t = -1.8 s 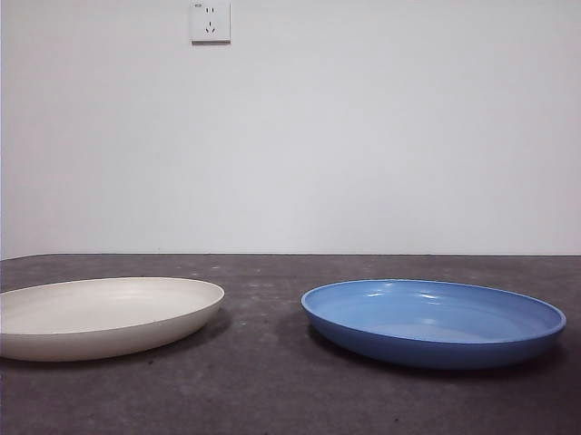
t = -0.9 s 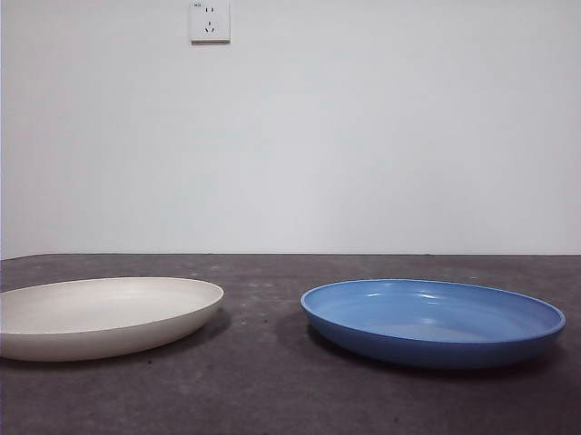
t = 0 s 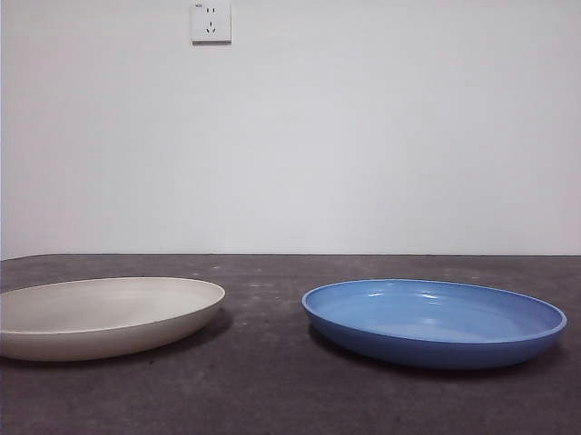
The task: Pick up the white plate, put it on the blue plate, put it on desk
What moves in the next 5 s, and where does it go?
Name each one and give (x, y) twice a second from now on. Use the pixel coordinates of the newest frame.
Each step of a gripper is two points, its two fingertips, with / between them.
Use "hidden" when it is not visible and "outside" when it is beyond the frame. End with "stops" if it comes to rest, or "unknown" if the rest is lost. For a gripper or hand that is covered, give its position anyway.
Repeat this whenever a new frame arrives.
white plate: (95, 318) (95, 318) (95, 318) (95, 318) (95, 318) (95, 318) (95, 318) (95, 318) (100, 311) (125, 273) (230, 182)
left gripper: outside outside outside outside outside (56, 174)/(0, 210) (57, 246)/(0, 282) (53, 277)/(0, 307) (28, 298)/(0, 316) (25, 272)/(14, 291) (127, 183)/(127, 210)

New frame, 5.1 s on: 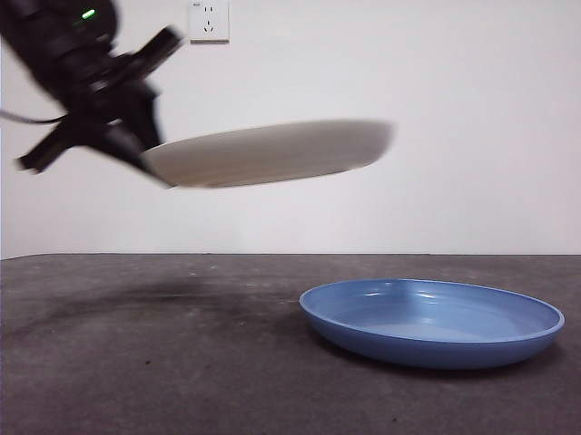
white plate: (269, 153) (398, 164) (431, 250) (436, 289) (436, 294) (429, 303) (427, 307) stops
left gripper: (163, 156)/(169, 186) (277, 169)/(279, 197) (313, 236)/(311, 257) (319, 270)/(313, 288) (319, 273)/(311, 289) (335, 276)/(301, 287) (360, 259)/(292, 294) (344, 217)/(259, 249) (284, 56)/(200, 95) outside outside

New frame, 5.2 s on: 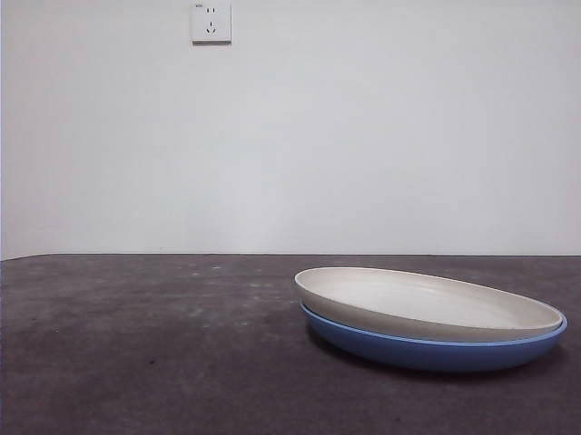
white plate: (427, 307) (427, 307) (427, 307) (427, 307) (427, 307) (426, 307) (413, 307) (410, 303) (380, 247) (313, 230) (284, 278)
blue plate: (432, 326) (432, 326) (432, 326) (432, 326) (432, 326) (432, 326) (419, 326) (417, 322) (385, 268) (319, 250) (290, 297)
right gripper: outside outside (521, 75)/(579, 121) (473, 199)/(568, 246) (458, 260)/(548, 306) (461, 271)/(534, 308) (481, 297)/(517, 308) (502, 308)/(520, 311) (477, 253)/(490, 258) (411, 236)/(422, 240) (386, 280)/(397, 281)

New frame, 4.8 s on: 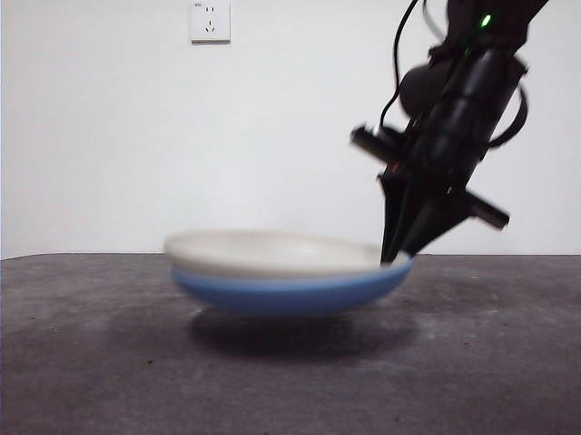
white plate: (284, 260) (284, 300) stops
blue plate: (290, 280) (291, 316) (292, 320) stops
right gripper: (386, 265)/(396, 266) (386, 298)/(398, 297) (380, 245)/(436, 265) (402, 131)/(487, 171) outside outside outside outside outside outside outside

